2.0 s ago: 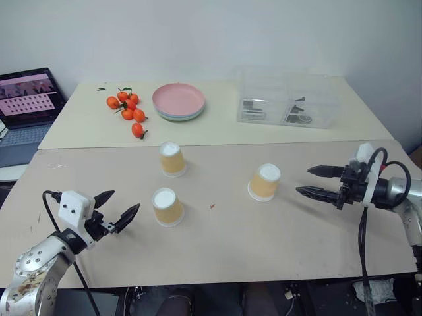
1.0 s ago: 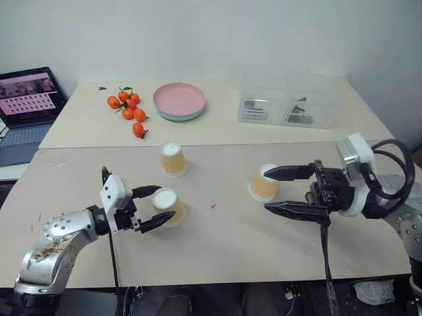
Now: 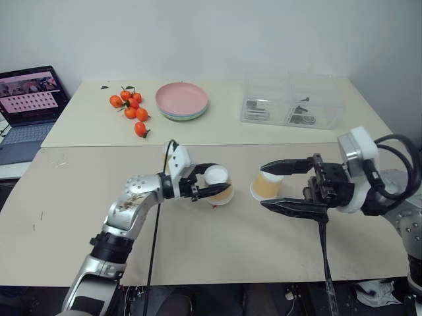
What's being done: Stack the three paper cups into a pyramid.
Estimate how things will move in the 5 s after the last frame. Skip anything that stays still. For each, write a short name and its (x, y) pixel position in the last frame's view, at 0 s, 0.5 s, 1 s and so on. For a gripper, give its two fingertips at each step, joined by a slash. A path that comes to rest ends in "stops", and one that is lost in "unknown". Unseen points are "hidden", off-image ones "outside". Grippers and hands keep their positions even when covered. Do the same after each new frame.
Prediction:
yellow paper cup: (218, 186) (226, 188) stops
yellow paper cup: (175, 159) (175, 159) (175, 159) (175, 159) (175, 159) (175, 159) (176, 159) (179, 158) (177, 191) (194, 190) (198, 188)
left gripper: (218, 165)/(231, 184) (224, 165)/(237, 184) (220, 155)/(235, 177) (154, 131)/(177, 144) (147, 151)/(169, 161) (157, 150)/(179, 161) (165, 147)/(185, 158) (171, 145)/(189, 155) (173, 176)/(186, 192) (190, 176)/(202, 191) (195, 174)/(208, 189)
right gripper: (260, 169)/(260, 202) (257, 169)/(256, 202) (256, 171)/(255, 203) (293, 157)/(285, 185) (290, 156)/(281, 185) (291, 155)/(280, 184) stops

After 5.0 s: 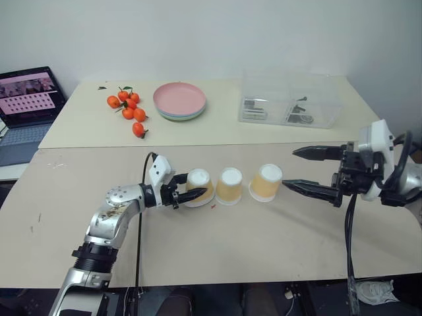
yellow paper cup: (266, 183) (266, 183) (266, 183) (266, 183) (266, 183) (265, 183) (262, 182) (243, 134) (212, 163) (214, 168) (209, 163)
left gripper: (195, 174)/(208, 189) (193, 161)/(208, 183) (184, 142)/(200, 165) (188, 167)/(197, 196) (193, 172)/(202, 202) (190, 171)/(200, 200) (179, 173)/(191, 199) (172, 174)/(186, 199) (176, 172)/(190, 198) stops
right gripper: (292, 153)/(282, 181) (293, 154)/(283, 182) (297, 158)/(286, 186) (301, 170)/(289, 193) (289, 166)/(274, 187) (279, 165)/(265, 184) (268, 165)/(258, 180) (254, 111)/(244, 132) (216, 134)/(214, 160) (216, 142)/(214, 166) (210, 137)/(210, 161)

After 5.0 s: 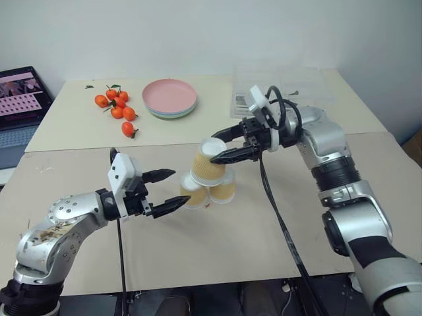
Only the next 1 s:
left gripper: (176, 171)/(191, 196) (176, 170)/(191, 194) (148, 153)/(169, 165)
right gripper: (210, 137)/(210, 161) (217, 141)/(218, 167) (260, 122)/(256, 138)

